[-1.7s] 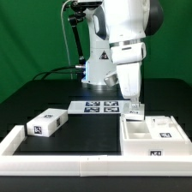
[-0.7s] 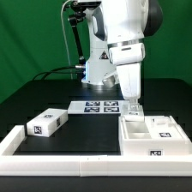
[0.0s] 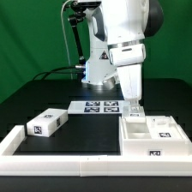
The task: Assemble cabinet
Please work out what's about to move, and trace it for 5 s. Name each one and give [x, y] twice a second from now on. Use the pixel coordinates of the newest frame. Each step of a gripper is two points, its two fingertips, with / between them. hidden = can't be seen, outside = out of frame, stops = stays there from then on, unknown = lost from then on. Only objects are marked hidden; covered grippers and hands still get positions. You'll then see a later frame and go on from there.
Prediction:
white cabinet door with handle: [134, 113] [134, 113] [135, 115] [136, 116] [136, 118] [136, 120] [138, 126] [139, 128] stops
gripper: [135, 111]/[135, 111] [136, 112]/[136, 112] [136, 112]/[135, 112] [137, 115]/[137, 114] [137, 115]/[137, 114] [138, 119]/[138, 118] [140, 125]/[139, 123] [141, 127]/[140, 126] [141, 128]/[140, 126] [142, 130]/[139, 120] [129, 112]/[131, 105]

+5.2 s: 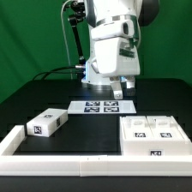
white cabinet door with handle: [138, 129] [138, 129] [138, 129] [138, 129] [138, 129] [138, 129] [138, 129] [138, 129] [138, 129] [137, 128] [132, 125]
white cabinet door with handle: [163, 129] [163, 129] [163, 129] [163, 129] [163, 129] [163, 129] [163, 129] [163, 129] [163, 129] [160, 127] [156, 124]
white cabinet body: [154, 138] [154, 138] [154, 138] [154, 138] [154, 138] [154, 138] [154, 138] [154, 138] [154, 138] [151, 137] [147, 134]
gripper: [121, 101]/[129, 98] [118, 99]/[133, 96] [110, 101]/[139, 97] [110, 101]/[143, 96] [133, 113]/[165, 106] [130, 120]/[162, 113] [127, 122]/[160, 115] [121, 126]/[155, 119] [125, 135]/[158, 128] [130, 137]/[152, 132] [135, 135]/[137, 134]

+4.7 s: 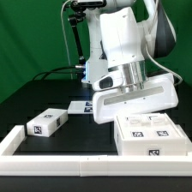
white cabinet door with handle: [135, 127] [130, 123] [125, 120] [127, 118] [128, 118] [129, 131] stops
white cabinet door with handle: [159, 126] [155, 123] [151, 119] [153, 117] [154, 118] [157, 131] [157, 133] stops
white cabinet body: [150, 137] [144, 131] [139, 126] [141, 123] [142, 122] [144, 126] stops
gripper: [134, 136]/[145, 133] [132, 132]/[132, 132] [130, 109]/[130, 109] [137, 95]/[137, 95] [138, 94]/[138, 94] [141, 83]/[141, 82] [145, 84]/[146, 84] [108, 93]/[136, 88] [59, 89]/[94, 85] [58, 89]/[93, 86] [40, 89]/[73, 88]

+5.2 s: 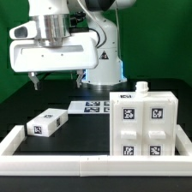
white rectangular cabinet top: [47, 122] [47, 122] [47, 122] [47, 122] [47, 122] [47, 122] [51, 119] [71, 104] [105, 71] [117, 66] [131, 65]
gripper: [40, 89]/[73, 88] [40, 89]/[73, 88] [34, 97]/[65, 96] [32, 103]/[63, 102] [29, 115]/[59, 114] [29, 123]/[59, 123] [37, 124]/[58, 124] [57, 108]/[79, 108] [91, 74]/[116, 72] [105, 68]/[131, 66] [113, 68]/[141, 65]

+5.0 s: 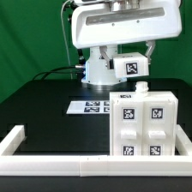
white cabinet door with handle: [128, 132] [128, 132] [128, 132] [129, 132] [129, 131] [129, 132] [130, 131] [131, 130] [133, 129] stops
white cabinet door with handle: [156, 132] [156, 132] [156, 132] [156, 131] [156, 131] [156, 131] [157, 131] [158, 131] [160, 131] stops
white cabinet body: [143, 126] [143, 126] [143, 126] [143, 126] [143, 126] [143, 126] [144, 126] [146, 126] [148, 126] stops
white rectangular cabinet top: [131, 65] [135, 68] [142, 77] [145, 83] [145, 84] [144, 84] [145, 84] [148, 84] [150, 83] [153, 83] [152, 84]
gripper: [113, 68]/[141, 65] [117, 71]/[146, 68] [128, 78]/[157, 74] [127, 87]/[155, 83] [128, 88]/[156, 84] [127, 88]/[156, 84] [126, 87]/[155, 85] [132, 86]/[156, 85] [139, 86]/[157, 86] [147, 84]/[153, 87] [150, 84]/[151, 88]

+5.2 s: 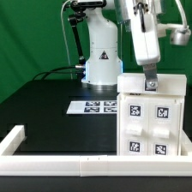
gripper: [152, 83]/[152, 88] [157, 68]/[159, 68] [150, 68]/[168, 65] [145, 69]/[187, 63] [141, 71]/[187, 63] [144, 71]/[183, 64] [139, 72]/[173, 64] [150, 74]/[160, 67] [149, 77]/[151, 70] [146, 80]/[150, 74] [147, 77]/[150, 74]

